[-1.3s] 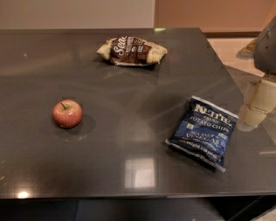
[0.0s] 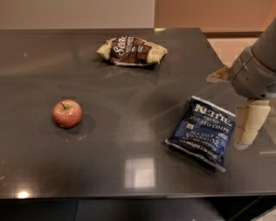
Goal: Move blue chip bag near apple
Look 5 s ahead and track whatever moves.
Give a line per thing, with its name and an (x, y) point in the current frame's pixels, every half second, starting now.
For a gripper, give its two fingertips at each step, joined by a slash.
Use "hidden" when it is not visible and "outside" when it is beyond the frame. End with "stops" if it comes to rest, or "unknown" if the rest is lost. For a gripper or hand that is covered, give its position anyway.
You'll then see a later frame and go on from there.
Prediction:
blue chip bag: (204, 133) (204, 133) (204, 133) (204, 132) (203, 129) (202, 125) (203, 120) (185, 118) (165, 116) (143, 115) (130, 113)
robot gripper: (207, 79)/(238, 147) (195, 89)/(233, 156) (189, 98)/(231, 160) (188, 106)/(229, 160) (193, 116)/(222, 153) (198, 124)/(215, 145) (204, 130)/(210, 136) (188, 123)/(195, 129) (169, 117)/(176, 123) (147, 115)/(155, 121) (133, 112)/(141, 117)

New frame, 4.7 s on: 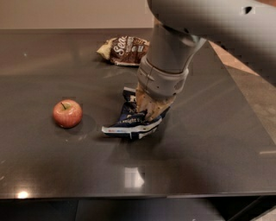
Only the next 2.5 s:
blue chip bag: (136, 115) (127, 112) (119, 108) (114, 108) (112, 111) (112, 114)
robot gripper: (140, 115)/(147, 120) (130, 111)/(137, 115) (120, 107)/(127, 111) (114, 106)/(122, 110) (108, 105)/(123, 114) (105, 104)/(125, 119)

